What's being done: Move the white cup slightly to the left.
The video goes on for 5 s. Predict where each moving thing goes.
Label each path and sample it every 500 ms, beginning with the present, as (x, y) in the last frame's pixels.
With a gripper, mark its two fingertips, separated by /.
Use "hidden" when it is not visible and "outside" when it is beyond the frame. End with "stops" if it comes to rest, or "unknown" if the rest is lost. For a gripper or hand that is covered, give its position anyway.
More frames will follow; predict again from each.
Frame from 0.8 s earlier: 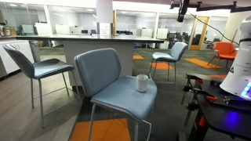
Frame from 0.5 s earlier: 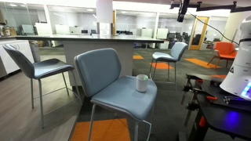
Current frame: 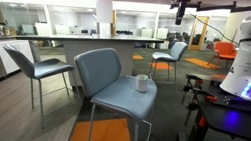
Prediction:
white cup: (142, 83) (142, 83) (142, 83) (142, 83) (142, 83) (141, 83) (141, 82) (138, 82) (135, 83) (130, 85) (129, 87)
gripper: (176, 24)/(178, 25) (161, 42)/(162, 44) (157, 59)/(158, 63) (150, 69)/(152, 74) (143, 76)/(144, 81) (140, 81)/(141, 85) (140, 83)/(140, 85) (139, 83)/(139, 84) (134, 83)/(134, 83) (130, 85)/(130, 86) (128, 88)/(128, 89)

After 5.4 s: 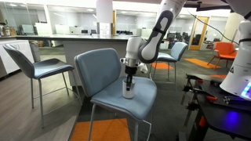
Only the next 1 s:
gripper: (128, 89)/(128, 90) (126, 85)/(126, 89) (131, 74)/(130, 79)

